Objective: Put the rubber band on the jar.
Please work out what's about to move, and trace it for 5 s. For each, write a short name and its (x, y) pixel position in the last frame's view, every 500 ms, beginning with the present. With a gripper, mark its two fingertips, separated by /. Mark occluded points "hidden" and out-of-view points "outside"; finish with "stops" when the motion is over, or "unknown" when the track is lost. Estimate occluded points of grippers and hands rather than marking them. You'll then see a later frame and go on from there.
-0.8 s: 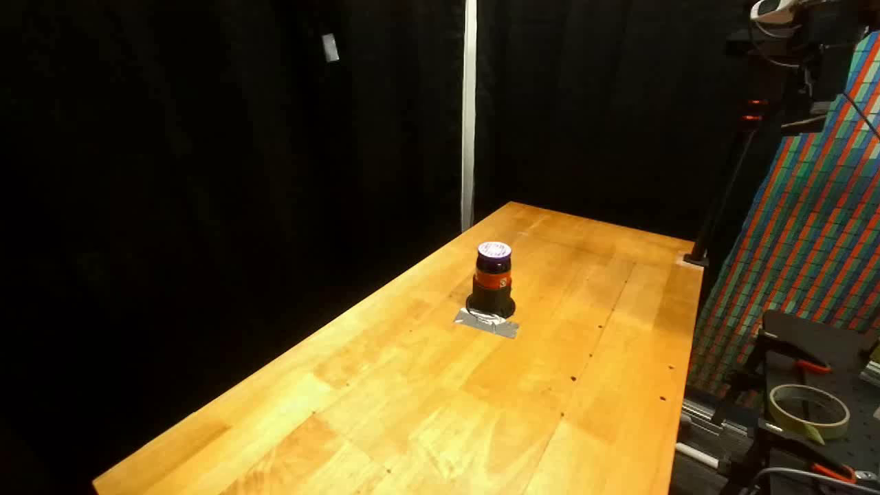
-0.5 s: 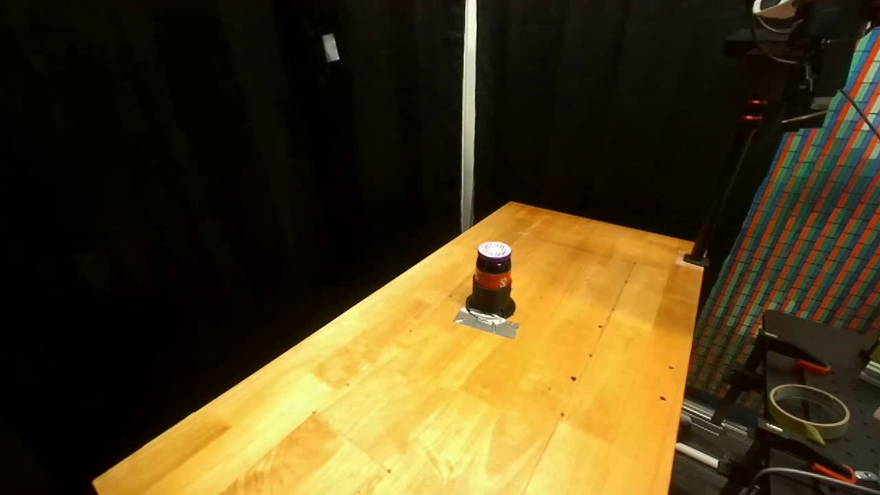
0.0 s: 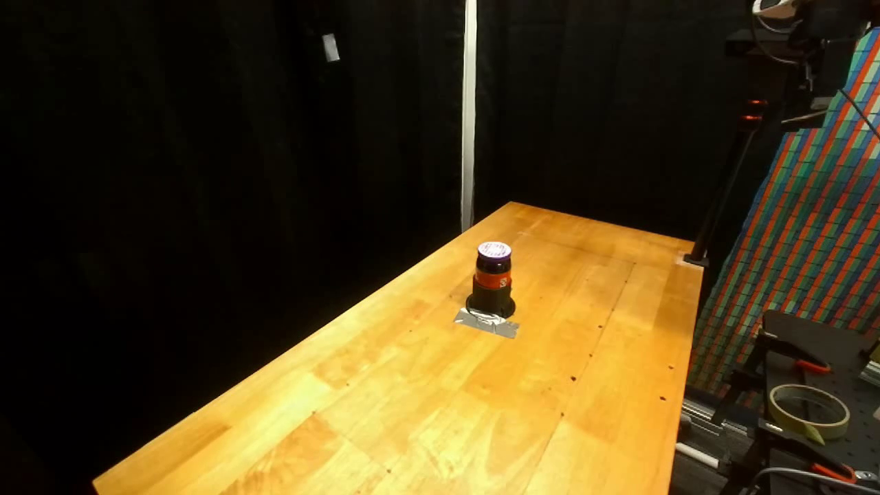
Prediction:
thin rubber band: (800, 118) (789, 123) (713, 146) (633, 170) (564, 193) (516, 211) (495, 226) (484, 241) (486, 249) (485, 255) (482, 256)
gripper: (789, 131)/(809, 128) (781, 132)/(799, 133) (726, 148)/(743, 164) (636, 162)/(636, 182) (565, 187)/(551, 207) (524, 202)/(506, 222) (500, 218)/(480, 236) (491, 236)/(473, 254) (495, 252)/(480, 269) (488, 251)/(473, 268) (488, 252)/(473, 269)

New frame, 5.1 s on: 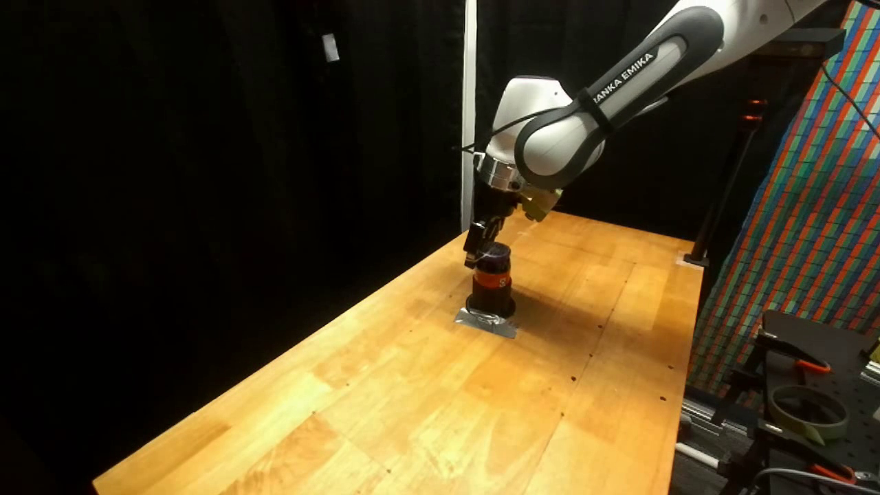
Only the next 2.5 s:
thin rubber band: (481, 256) (481, 257) (491, 260) (499, 264) (504, 266) (507, 263)
gripper: (485, 250)/(470, 267) (487, 252)/(471, 270) (504, 255)/(490, 273) (525, 262)/(513, 281) (531, 271)/(525, 283) (537, 270)/(537, 272)

